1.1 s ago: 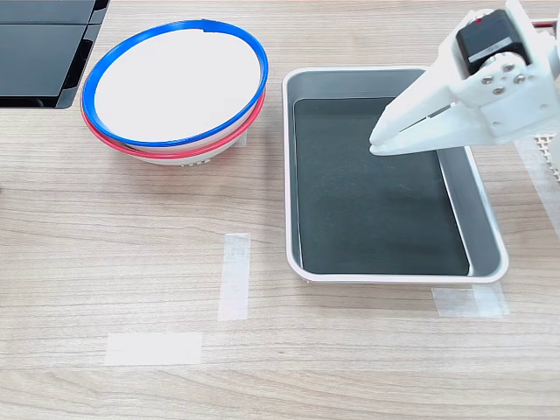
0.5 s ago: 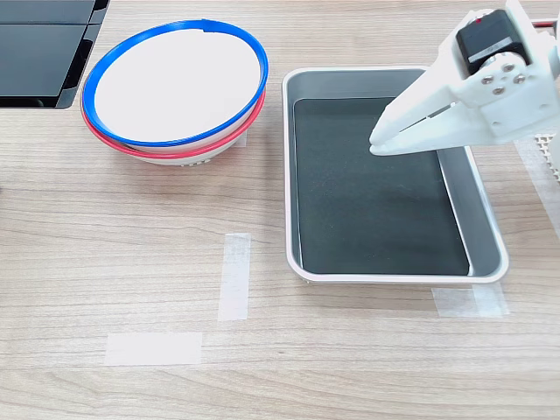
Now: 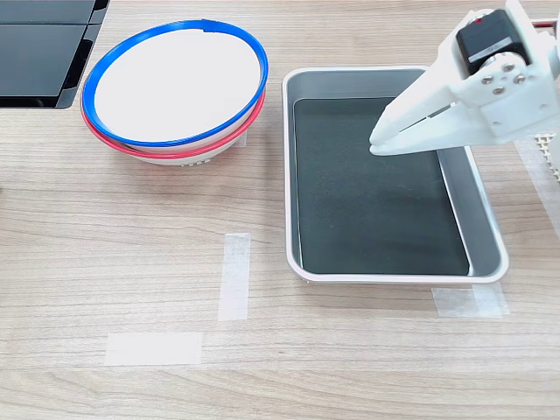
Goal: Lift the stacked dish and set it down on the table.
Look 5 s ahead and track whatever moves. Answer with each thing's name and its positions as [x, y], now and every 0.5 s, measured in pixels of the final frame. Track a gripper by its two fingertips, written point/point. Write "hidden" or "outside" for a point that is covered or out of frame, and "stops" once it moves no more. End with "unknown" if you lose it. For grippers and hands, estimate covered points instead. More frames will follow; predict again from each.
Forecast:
blue-rimmed white bowl: [175, 86] [175, 86] [175, 86] [175, 86] [172, 85] [155, 72] [120, 47] [97, 140] [96, 208] stops
white robot gripper: [370, 141]/[371, 150] [347, 102]/[360, 120] [292, 37]/[329, 70] [247, 53]/[282, 76] [234, 59]/[263, 81] [230, 55]/[249, 72] [221, 43]/[232, 59] [222, 93]/[228, 104] [216, 141]/[224, 147] [191, 156]/[206, 156] [167, 171]/[187, 166]

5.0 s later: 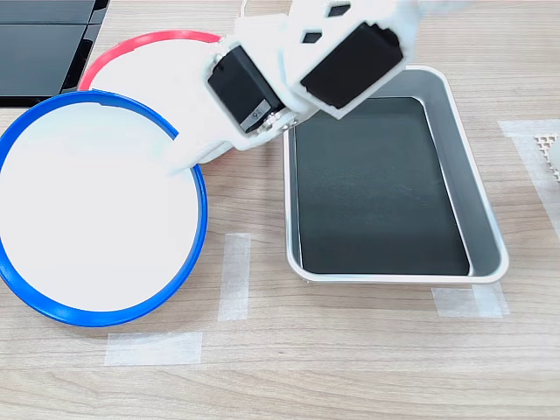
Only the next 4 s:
blue-rimmed white bowl: [97, 208] [108, 262] [141, 252] [135, 263] stops
white robot gripper: [167, 171]/[187, 166] [164, 157]/[175, 160] [219, 171]/[227, 173] [220, 188]/[229, 190] [223, 192]/[240, 191] [256, 137]/[274, 139] [330, 72]/[328, 84] [364, 131]/[365, 141] [369, 136]/[370, 145]

